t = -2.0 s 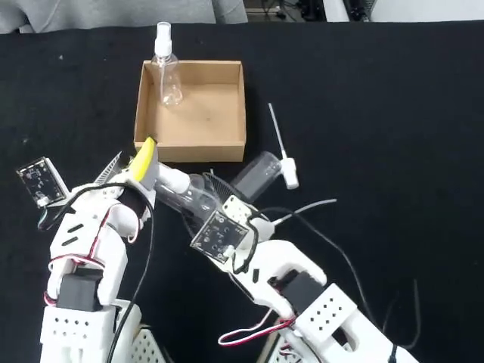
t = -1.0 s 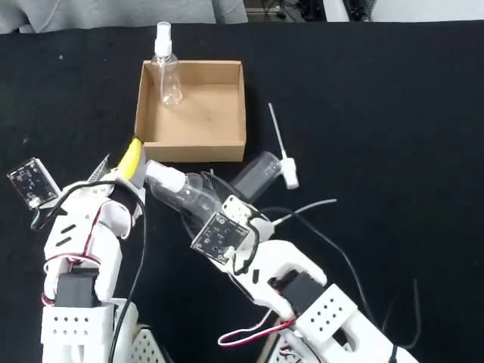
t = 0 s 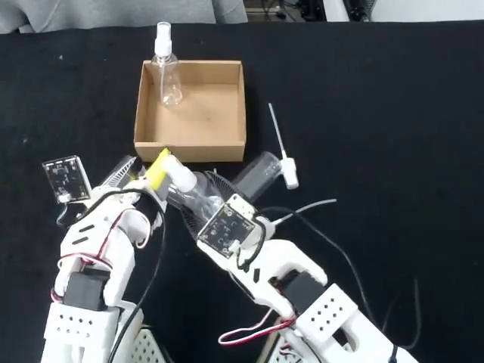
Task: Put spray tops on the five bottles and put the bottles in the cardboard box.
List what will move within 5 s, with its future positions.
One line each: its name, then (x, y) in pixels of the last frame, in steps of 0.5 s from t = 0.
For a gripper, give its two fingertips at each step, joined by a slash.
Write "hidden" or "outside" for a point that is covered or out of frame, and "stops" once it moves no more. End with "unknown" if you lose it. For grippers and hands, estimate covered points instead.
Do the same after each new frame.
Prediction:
clear bottle with white spray top: (197, 192) (199, 194) (200, 195) (200, 195) (198, 196) (206, 188) (213, 191) (222, 188) (223, 170) (208, 142) (203, 107)
left gripper: (167, 149)/(137, 157) (176, 155)/(145, 160) (180, 158)/(149, 161) (180, 158)/(149, 161) (165, 154)/(134, 160) (129, 157)/(100, 169) (109, 165)/(82, 181) (110, 169)/(83, 184) stops
right gripper: (180, 204)/(204, 171) (180, 204)/(205, 170) (180, 204)/(205, 170) (180, 204)/(205, 170) (181, 206)/(206, 174) (189, 198)/(216, 167) (197, 203)/(224, 170) (202, 199)/(232, 167) (202, 185)/(238, 148) (188, 155)/(224, 120) (185, 120)/(219, 89)

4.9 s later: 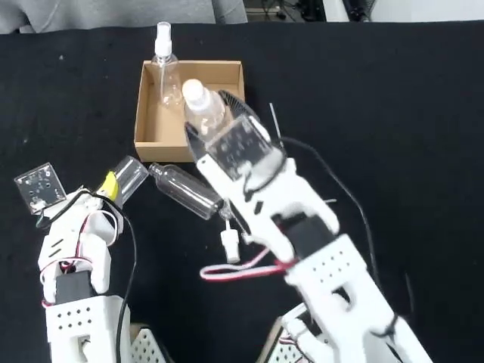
clear bottle with white spray top: (204, 110) (199, 92) (195, 75) (193, 70) (195, 66) (194, 72) (184, 79) (169, 88) (166, 93) stops
right gripper: (185, 123)/(220, 91) (182, 108)/(215, 80) (180, 92)/(213, 69) (180, 85)/(211, 66) (178, 76)/(211, 64) (176, 80)/(209, 69) (166, 88)/(199, 76) (152, 98)/(185, 84) (150, 101)/(184, 88) (150, 100)/(186, 87) (151, 99)/(192, 85)

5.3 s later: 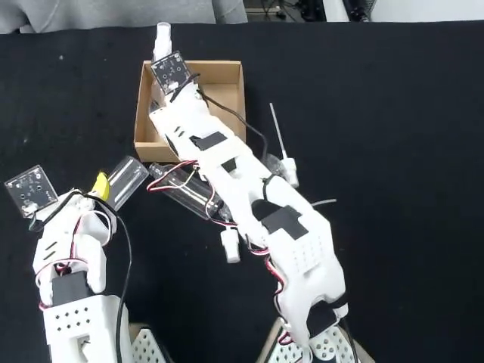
right gripper: (153, 101)/(196, 85) (157, 110)/(206, 87) (160, 113)/(210, 89) (167, 117)/(221, 92) (174, 121)/(232, 94) (181, 126)/(244, 97) (160, 170)/(219, 129) (157, 178)/(215, 140) (157, 186)/(207, 154) (160, 193)/(203, 163) (161, 197)/(199, 169)

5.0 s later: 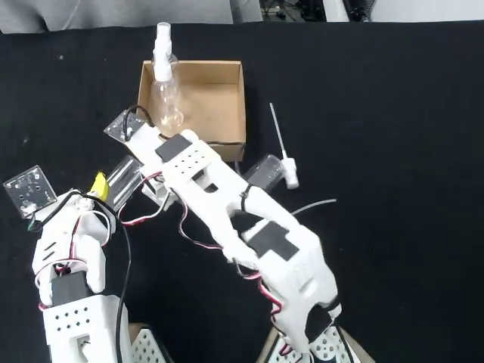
clear open plastic bottle: (187, 191) (185, 197) (185, 198) (185, 198) (187, 199) (189, 200) (187, 204) (186, 205) (187, 205) (188, 204) (191, 204)
left gripper: (101, 172)/(73, 188) (101, 172)/(73, 188) (87, 172)/(60, 190) (73, 171)/(47, 191) stops
right gripper: (161, 197)/(199, 169) (164, 201)/(198, 173) (163, 203)/(197, 175) (163, 205)/(197, 177) (164, 206)/(197, 179) (167, 209)/(197, 181) (168, 209)/(196, 185) stops

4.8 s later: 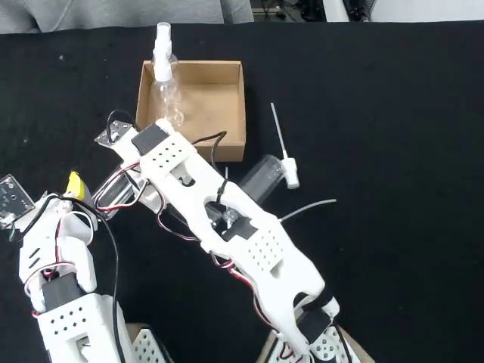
clear open plastic bottle: (190, 203) (194, 204) (193, 204) (193, 204) (193, 204) (193, 204) (192, 204) (186, 206) (184, 208) (187, 214) (191, 211)
right gripper: (169, 209)/(195, 186) (172, 212)/(197, 187) (170, 211)/(196, 187) (170, 211)/(196, 187) (171, 212)/(196, 187) (171, 212)/(196, 187) (171, 212)/(195, 187) (170, 213)/(193, 190) (168, 214)/(192, 191) (170, 220)/(196, 197) (174, 217)/(201, 192)

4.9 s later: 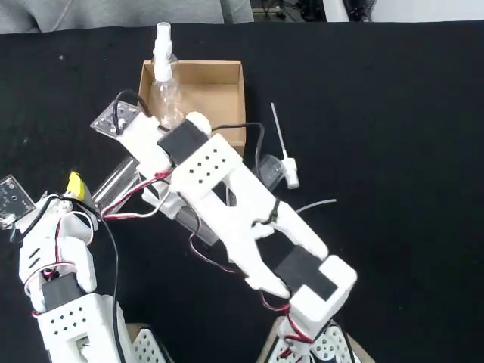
clear open plastic bottle: (188, 212) (201, 206) (226, 187) (251, 169) (277, 152) (310, 142) (329, 135) (332, 134) (337, 134) (342, 135) (342, 135)
left gripper: (73, 171)/(47, 191) (73, 171)/(47, 191) (77, 171)/(51, 191) (81, 171)/(54, 190) (94, 174)/(66, 191) (139, 183)/(110, 196) (183, 204)/(153, 209) (212, 229)/(182, 224) (220, 234)/(190, 227) (228, 239)/(199, 230) (240, 244)/(215, 240)
right gripper: (172, 218)/(198, 194) (185, 213)/(213, 188) (208, 195)/(239, 173) (231, 177)/(265, 158) (256, 158)/(294, 145) (288, 136)/(329, 140) (309, 122)/(352, 136) (313, 120)/(355, 136) (319, 118)/(360, 137) (325, 116)/(365, 138) (325, 116)/(365, 138)

